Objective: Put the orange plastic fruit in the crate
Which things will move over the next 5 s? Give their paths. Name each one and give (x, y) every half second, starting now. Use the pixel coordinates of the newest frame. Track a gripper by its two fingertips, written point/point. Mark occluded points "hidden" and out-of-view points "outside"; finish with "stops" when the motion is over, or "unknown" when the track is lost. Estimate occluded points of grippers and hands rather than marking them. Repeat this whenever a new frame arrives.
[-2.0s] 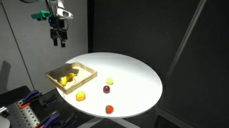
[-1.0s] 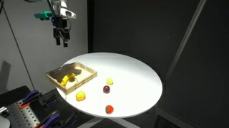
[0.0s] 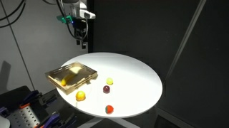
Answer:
gripper: (83, 49)/(79, 45) (85, 59)/(81, 54) (87, 70)/(84, 64) (88, 75)/(85, 68) (88, 75)/(85, 69) (87, 78)/(85, 72) (89, 85)/(86, 77) (85, 92)/(83, 84) (83, 95)/(81, 87) (81, 97)/(79, 89) (82, 97)/(80, 89)

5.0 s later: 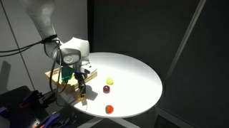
orange plastic fruit: (81, 96) (81, 96) (80, 96) (80, 96) (79, 93) (80, 87) (77, 80) (75, 77) stops
gripper: (82, 97)/(80, 89) (82, 99)/(80, 90) (82, 100)/(80, 93) (82, 100)/(80, 94) (81, 96)/(79, 91) (82, 90)/(80, 85) (80, 83)/(76, 79) (76, 80)/(71, 76) (73, 79)/(68, 76) (75, 80)/(70, 77) (77, 79)/(72, 76)

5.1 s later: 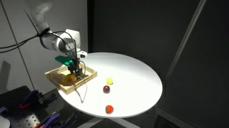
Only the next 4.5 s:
orange plastic fruit: (74, 78) (74, 79) (76, 80) (78, 80) (75, 80) (73, 80) stops
gripper: (78, 79)/(73, 76) (80, 79)/(72, 75) (80, 79)/(73, 74) (80, 76)/(73, 72) (79, 76)/(73, 71) (76, 74)/(71, 70) (73, 73)/(68, 68) (73, 70)/(65, 65) (73, 66)/(65, 61) (73, 65)/(65, 60)

